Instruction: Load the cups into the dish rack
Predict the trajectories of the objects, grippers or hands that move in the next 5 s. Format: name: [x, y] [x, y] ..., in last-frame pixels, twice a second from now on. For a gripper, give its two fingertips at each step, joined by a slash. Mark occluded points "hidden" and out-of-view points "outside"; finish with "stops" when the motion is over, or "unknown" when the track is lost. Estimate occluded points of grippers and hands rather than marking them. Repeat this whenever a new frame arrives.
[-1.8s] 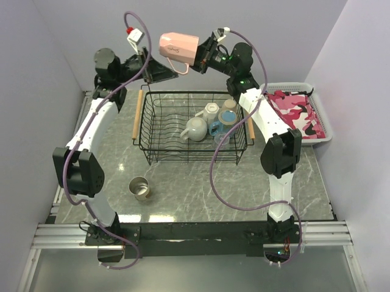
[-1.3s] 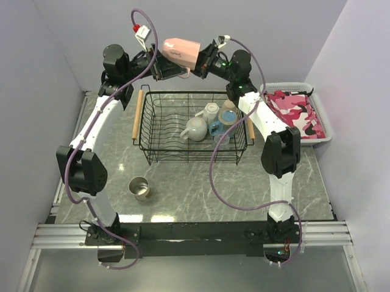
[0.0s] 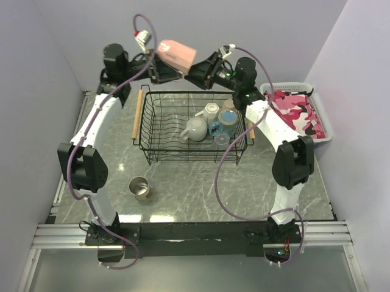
pink mug: [177, 57] [146, 48] [179, 104] [194, 129] [200, 134] [203, 137] [206, 143] [209, 145] stops
robot's left gripper: [180, 74]/[180, 74] [150, 67]/[151, 67] [170, 129]/[171, 130] [186, 135]/[187, 138] [188, 137]/[188, 139] [190, 144]/[190, 147] [194, 146]/[194, 149] [198, 148]/[199, 151] [195, 137]/[198, 150] [160, 85]/[172, 99] [125, 104]/[141, 111]
robot's right gripper: [184, 70]/[185, 77] [203, 83]/[209, 94] [230, 85]/[243, 91] [236, 99]/[252, 106] [242, 100]/[258, 107] [246, 98]/[262, 106] [247, 98]/[262, 106] [250, 99]/[265, 107] [249, 101]/[265, 109] [210, 121]/[232, 120] [170, 160]/[189, 149]

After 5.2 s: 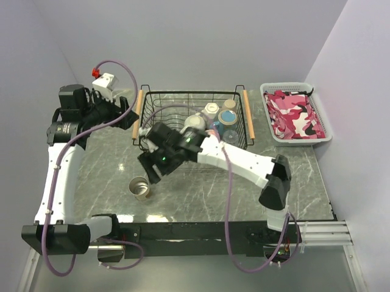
cream and brown metal cup: [140, 189] [140, 189] [140, 189] [146, 192] [149, 191] [163, 144] [171, 119] [170, 98] [172, 93] [169, 92] [168, 98]
robot's left gripper: [121, 109]/[138, 116] [113, 117]/[132, 124] [115, 126]/[133, 132] [114, 121]/[132, 129] [114, 119]/[133, 126] [139, 106]/[145, 107] [155, 113]/[152, 111] [162, 104]/[160, 100] [173, 98]/[171, 94] [168, 94]/[165, 92] [153, 78]/[160, 80]
robot's right gripper: [152, 181]/[166, 171] [145, 190]/[155, 183] [142, 187]/[150, 182] [154, 192]/[157, 190] [158, 190]/[159, 189] [191, 139]/[192, 138] [177, 127]/[178, 128] [176, 105]/[176, 106] [173, 101]/[173, 102] [173, 98]/[175, 103] [207, 96]/[213, 108]

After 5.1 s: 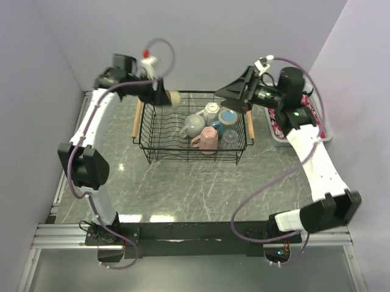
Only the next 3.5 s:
cream and brown metal cup: [168, 99] [162, 110] [161, 125] stops
robot's left gripper: [160, 100]/[170, 103] [152, 110]/[164, 116] [154, 124]/[166, 132] [155, 123]/[166, 131] [155, 122]/[167, 130] [157, 118]/[172, 129] [158, 91]/[176, 100] [136, 80]/[157, 84]
robot's right gripper: [216, 93]/[221, 103] [227, 99]/[235, 108] [230, 103]/[238, 112] [229, 104]/[237, 113] [229, 104]/[237, 114] [228, 106]/[236, 115] [234, 122]/[251, 130] [230, 122]/[251, 125]

